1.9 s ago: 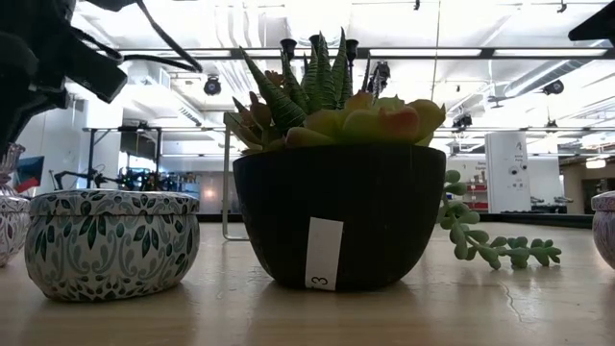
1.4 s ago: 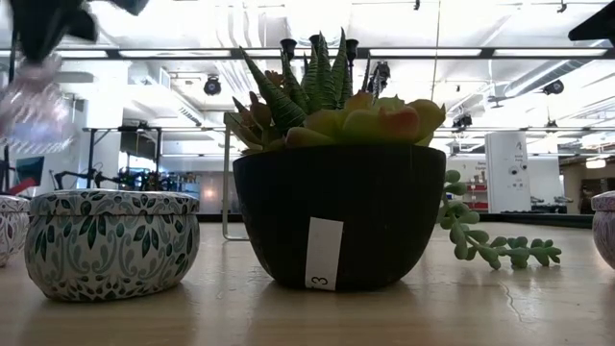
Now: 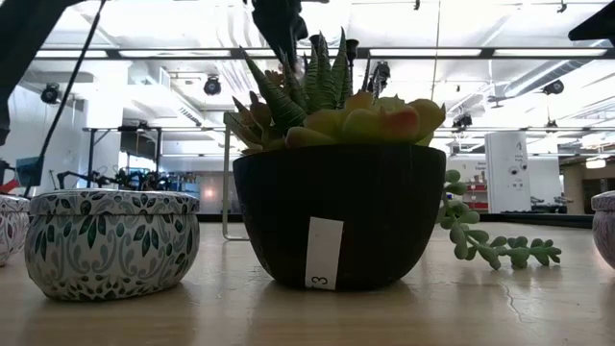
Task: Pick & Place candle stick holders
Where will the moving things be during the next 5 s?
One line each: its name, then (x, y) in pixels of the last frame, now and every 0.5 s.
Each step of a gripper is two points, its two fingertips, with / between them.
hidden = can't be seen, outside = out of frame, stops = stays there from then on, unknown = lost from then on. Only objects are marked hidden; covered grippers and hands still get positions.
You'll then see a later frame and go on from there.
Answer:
robot's left gripper: (287, 72)/(287, 72) (299, 83)/(299, 82) (301, 86)/(300, 85) (309, 70)/(310, 68) (281, 3)/outside (276, 54)/(278, 49) (285, 91)/(295, 81) (303, 98)/(317, 90) (315, 104)/(330, 97) (315, 103)/(328, 97) (320, 100)/(333, 93)

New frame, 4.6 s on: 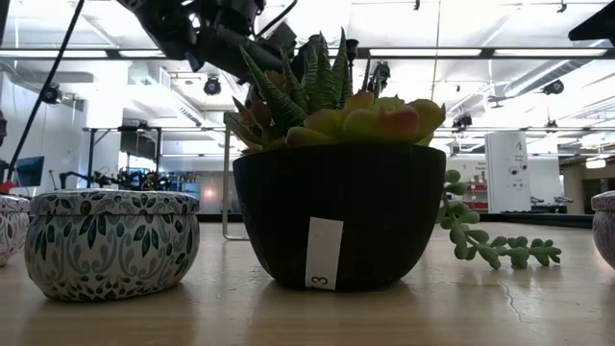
robot's left gripper: (316, 102)/(329, 95) (319, 96)/(333, 90) (305, 85)/(318, 79) (285, 66)/(299, 59) (275, 90)/(285, 86) (289, 102)/(299, 98) (301, 103)/(310, 99) (302, 104)/(311, 100) (305, 101)/(314, 97) (311, 102)/(319, 98) (300, 97)/(309, 93)

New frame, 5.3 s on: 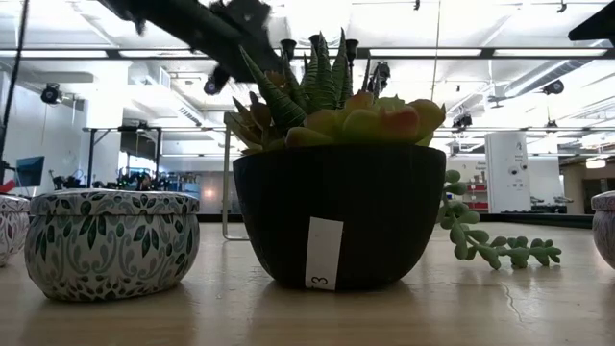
white tin with purple floral pattern: (4, 231) (4, 231) (4, 231) (4, 231) (4, 231) (4, 231) (4, 231) (4, 231) (6, 231) (13, 231) (21, 232)
robot's left gripper: (285, 80)/(292, 75) (144, 48)/(136, 34) outside outside outside outside outside outside outside outside outside

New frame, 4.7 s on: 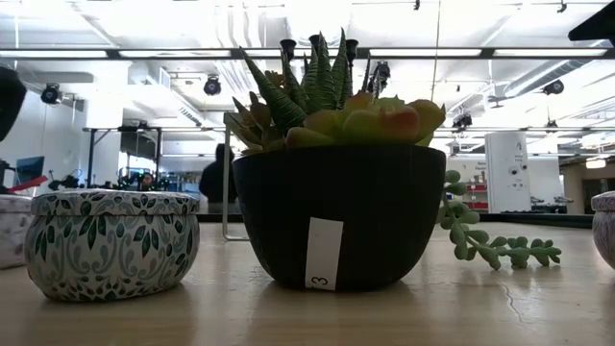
pink glass candlestick holder: hidden hidden (180, 60) (248, 82) (281, 95) hidden hidden hidden hidden hidden hidden
robot's left gripper: outside outside (210, 33)/(203, 18) (278, 68)/(286, 60) (285, 92)/(294, 86) (283, 106)/(292, 101) (286, 112)/(295, 108) (288, 109)/(302, 102) (281, 96)/(295, 87) (245, 58)/(254, 47) (190, 75)/(189, 68)

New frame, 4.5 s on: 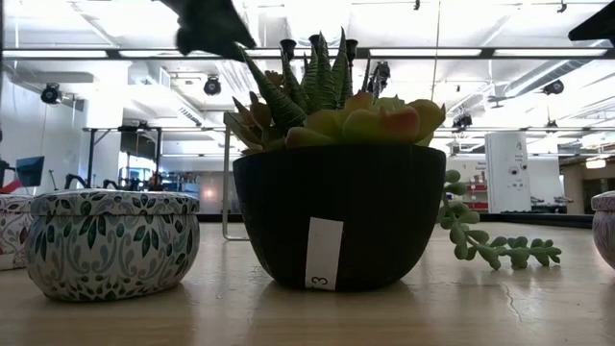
robot's left gripper: (245, 58)/(254, 47) (190, 75)/(189, 68) (174, 107)/(174, 106) (163, 151)/(163, 151) (159, 163)/(159, 162) stops
robot's right gripper: (570, 35)/(570, 36) (570, 35)/(570, 36) (570, 35)/(570, 35) (570, 35)/(570, 36) (570, 39)/(570, 39) outside outside outside outside outside outside

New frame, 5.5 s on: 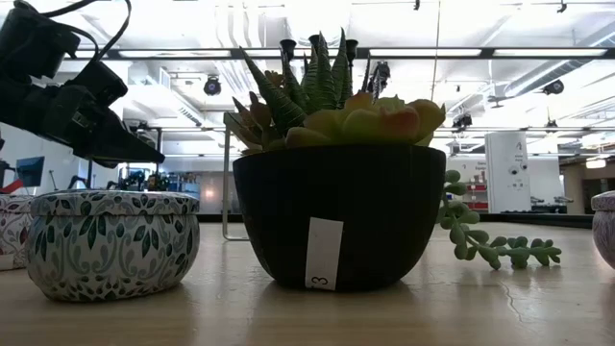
pink glass candlestick holder: hidden hidden hidden hidden hidden (590, 60) (484, 24) (417, 60) (376, 93) hidden hidden
robot's right gripper: outside outside outside outside outside (571, 33)/(571, 45) (464, 1)/(465, 12) (395, 42)/(399, 49) (354, 80)/(360, 85) (341, 96)/(347, 100) (337, 109)/(343, 113)

